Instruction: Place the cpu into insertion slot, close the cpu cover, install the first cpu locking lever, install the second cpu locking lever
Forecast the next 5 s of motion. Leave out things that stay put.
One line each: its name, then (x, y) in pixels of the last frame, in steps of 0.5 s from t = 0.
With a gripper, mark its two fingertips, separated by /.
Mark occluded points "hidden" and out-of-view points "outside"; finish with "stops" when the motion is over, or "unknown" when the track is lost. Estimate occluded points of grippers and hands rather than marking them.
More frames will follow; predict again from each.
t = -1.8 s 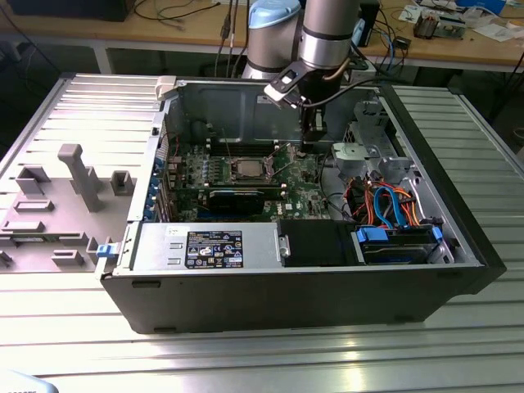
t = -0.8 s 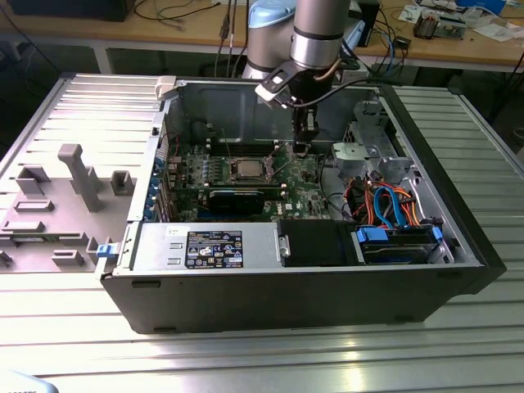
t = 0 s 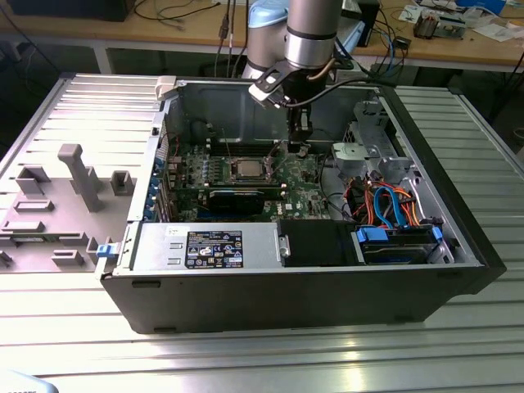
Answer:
metal cpu cover: (278, 157) (276, 157) (274, 157) (272, 156) (270, 156) (266, 158) (255, 164) (250, 166) stops
gripper: (292, 151)/(292, 151) (289, 151)/(289, 151) (286, 151)/(286, 151) (284, 152)/(284, 151) (281, 152)/(281, 152) (278, 152)/(278, 152) (275, 152)/(275, 152) (273, 153)/(273, 152) (270, 153)/(270, 153) stops

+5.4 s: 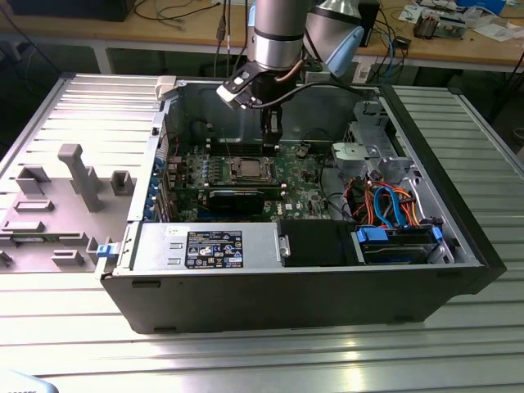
gripper: (267, 155)/(267, 154) (265, 155)/(265, 155) (263, 155)/(263, 155) (259, 155)/(259, 155) (256, 155)/(256, 155) (254, 155)/(254, 155) (253, 155)/(253, 155) (250, 155)/(250, 155) (249, 156)/(249, 155) stops

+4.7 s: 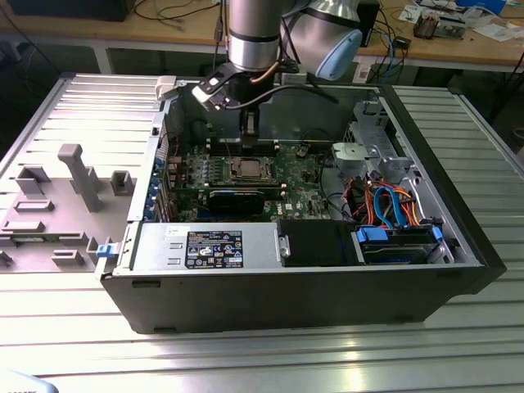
gripper: (246, 156)/(246, 156) (245, 157)/(245, 156) (244, 157)/(244, 157) (243, 158)/(243, 158) (242, 158)/(242, 158) (242, 159)/(242, 159) (241, 160)/(241, 159) (240, 161)/(240, 160) (240, 162)/(240, 162) (240, 166)/(240, 165) (240, 169)/(240, 169)

